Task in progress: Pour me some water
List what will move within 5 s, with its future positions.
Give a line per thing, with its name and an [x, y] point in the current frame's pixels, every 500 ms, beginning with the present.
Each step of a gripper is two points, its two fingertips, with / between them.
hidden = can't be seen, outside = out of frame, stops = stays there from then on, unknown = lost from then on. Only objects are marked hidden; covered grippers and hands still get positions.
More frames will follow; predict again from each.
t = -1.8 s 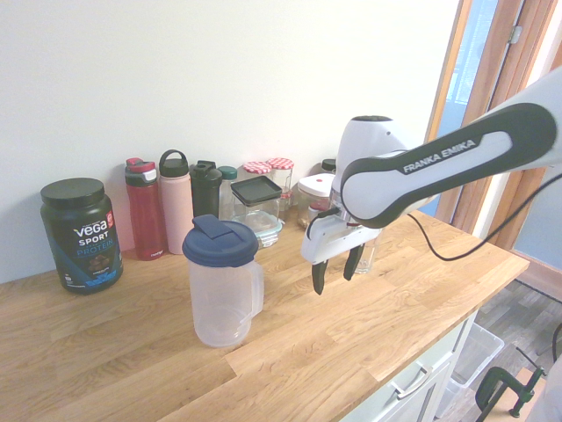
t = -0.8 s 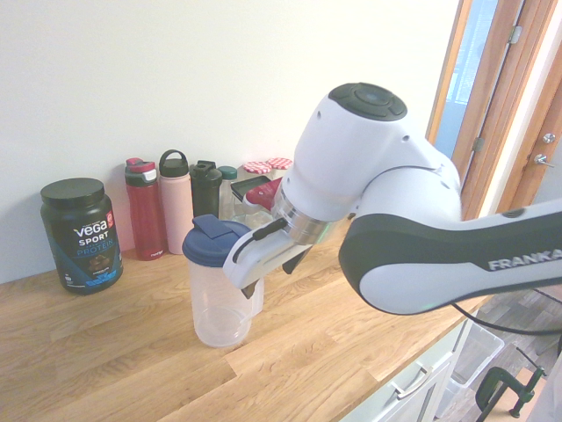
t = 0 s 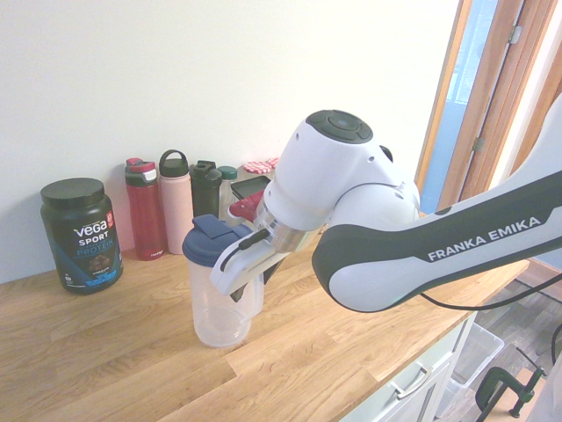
clear pitcher with blue lid: [222, 281] [221, 281] [231, 281] [307, 256] [410, 243] [465, 249] [501, 259] [485, 226] [439, 214] [433, 207] [432, 211]
robot gripper: [236, 302]/[264, 283] [241, 297]/[256, 287] [255, 297]/[264, 290] [333, 269]/[341, 263] [443, 249]/[449, 245] [499, 252]/[505, 249] [536, 262]/[541, 259] [515, 219]/[521, 216] [462, 202]/[469, 198] [446, 186]/[453, 183] [440, 188]/[447, 184]

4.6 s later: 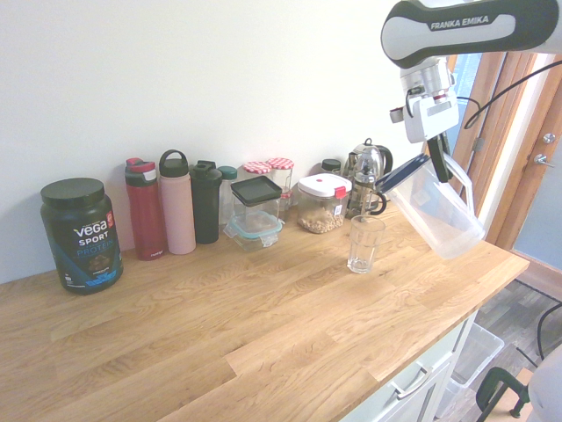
clear pitcher with blue lid: [433, 206] [432, 212] [431, 218] [428, 223] [420, 224] [406, 237] [369, 234] [306, 242] [254, 263] [217, 274] [213, 277]
robot gripper: [443, 183]/[450, 179] [440, 189]/[446, 186] [436, 196]/[442, 192] [434, 202]/[441, 198] [439, 207]/[446, 204] [429, 231]/[436, 228] [394, 238]/[401, 234] [328, 253]/[336, 248] [274, 275]/[283, 270] [238, 288]/[247, 282] [233, 291]/[242, 284]

